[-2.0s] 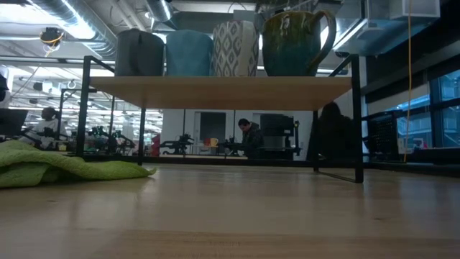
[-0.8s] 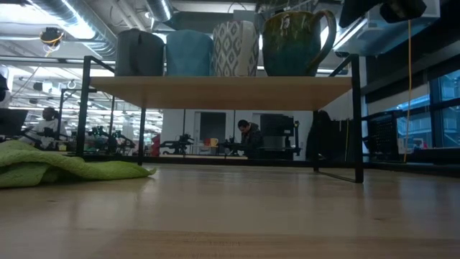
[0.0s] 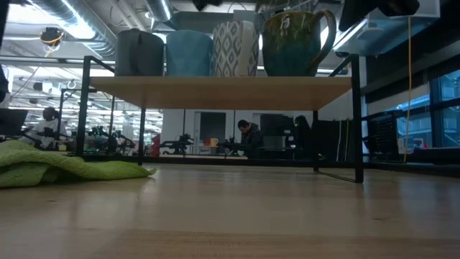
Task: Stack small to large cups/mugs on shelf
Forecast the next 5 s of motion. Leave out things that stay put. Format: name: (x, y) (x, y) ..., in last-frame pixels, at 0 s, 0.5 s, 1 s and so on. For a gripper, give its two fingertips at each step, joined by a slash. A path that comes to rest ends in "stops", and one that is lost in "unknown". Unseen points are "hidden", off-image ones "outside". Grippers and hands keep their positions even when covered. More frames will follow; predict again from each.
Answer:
robot's left gripper: (220, 3)/(220, 1) outside (267, 32)/(267, 32) (264, 35)/(264, 35) (268, 42)/(268, 41) (269, 47)/(269, 47) (270, 46)/(270, 46) (270, 45)/(270, 45) (272, 43)/(272, 43) (278, 54)/(278, 54) (278, 49)/(278, 49)
robot's right gripper: (343, 22)/(344, 22) (331, 16)/(333, 18) (330, 16)/(333, 18) (325, 8)/(327, 11) (340, 12)/(340, 12) (338, 10)/(339, 10) (332, 18)/(333, 19) (325, 20)/(325, 20) (321, 17)/(322, 18) (322, 18)/(322, 19) (325, 26)/(326, 27)

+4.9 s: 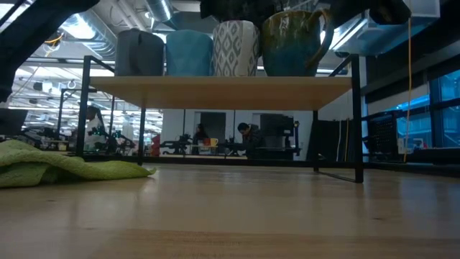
robot's left gripper: (278, 51)/(278, 51) (281, 45)/(281, 45) (283, 43)/(283, 43) (280, 50)/(280, 50) (273, 31)/(273, 30) (230, 54)/(230, 53) (204, 14)/(203, 13) (205, 12)/(205, 11) (197, 35)/(197, 33) (183, 40)/(183, 36) (182, 45)/(181, 42)
robot's right gripper: (326, 25)/(327, 25) (322, 24)/(322, 25) (320, 23)/(321, 24) (324, 27)/(325, 28) (346, 22)/(352, 27) (361, 21)/(367, 26) (367, 17)/(371, 22) (366, 17)/(371, 22) stops

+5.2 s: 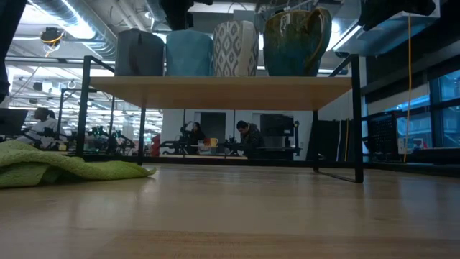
robot's left gripper: (184, 45)/(183, 40) (189, 54)/(188, 50) (192, 50)/(191, 46) (193, 43)/(191, 39) (194, 49)/(192, 45) (193, 54)/(191, 50) (191, 60)/(189, 56) (190, 60)/(190, 59) (192, 58)/(191, 58) stops

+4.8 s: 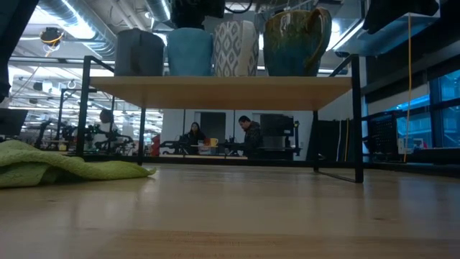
light blue faceted mug: (190, 53) (189, 50) (196, 40) (198, 37) (197, 31) hidden hidden hidden hidden hidden (53, 28)
robot's left gripper: (195, 55)/(195, 54) (192, 52)/(192, 52) (200, 27)/(200, 27) (197, 26)/(197, 26) (199, 22)/(199, 22) (190, 0)/outside outside outside outside outside outside
robot's right gripper: (368, 21)/(373, 25) (368, 21)/(373, 25) (369, 23)/(374, 26) (372, 24)/(377, 28) (372, 25)/(376, 28) (375, 26)/(380, 30) (374, 26)/(379, 29) (372, 23)/(377, 27) (373, 22)/(378, 26) (376, 15)/(380, 20) (349, 10)/(354, 16)

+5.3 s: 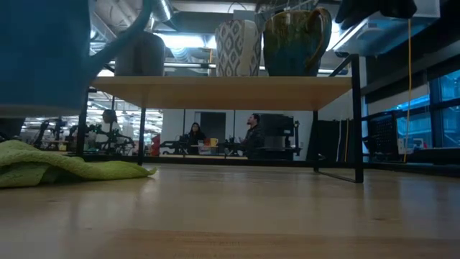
light blue faceted mug: (47, 49) (45, 74) (50, 91) (64, 114) (86, 123) (86, 123) (86, 123) (86, 123) (86, 123) (86, 123) (82, 123)
robot's left gripper: outside (65, 35)/(62, 34) (101, 61)/(97, 59) (119, 61)/(109, 57) (149, 15)/(134, 3) outside outside outside outside outside outside
robot's right gripper: (339, 14)/(344, 21) (348, 14)/(353, 20) (351, 17)/(356, 23) (355, 20)/(360, 25) (359, 14)/(364, 19) outside outside outside outside (200, 57)/(200, 57) (149, 85)/(149, 85)

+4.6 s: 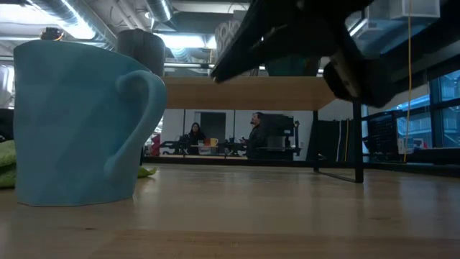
light blue faceted mug: (86, 123) (81, 123) (75, 123) (80, 124) (100, 126) (117, 127) (123, 127) (127, 127) stops
robot's left gripper: outside outside outside (18, 121)/(21, 113) (51, 122)/(54, 116) (70, 123)/(74, 117) (89, 124)/(94, 119) (94, 122)/(99, 117) (75, 32)/(74, 17) outside outside
robot's right gripper: (207, 72)/(207, 72) (151, 89)/(151, 89) (152, 90)/(152, 90) (138, 73)/(138, 73) (130, 56)/(130, 56) (131, 51)/(131, 51) (131, 46)/(131, 46) (131, 47)/(131, 47) outside/(124, 12) outside outside

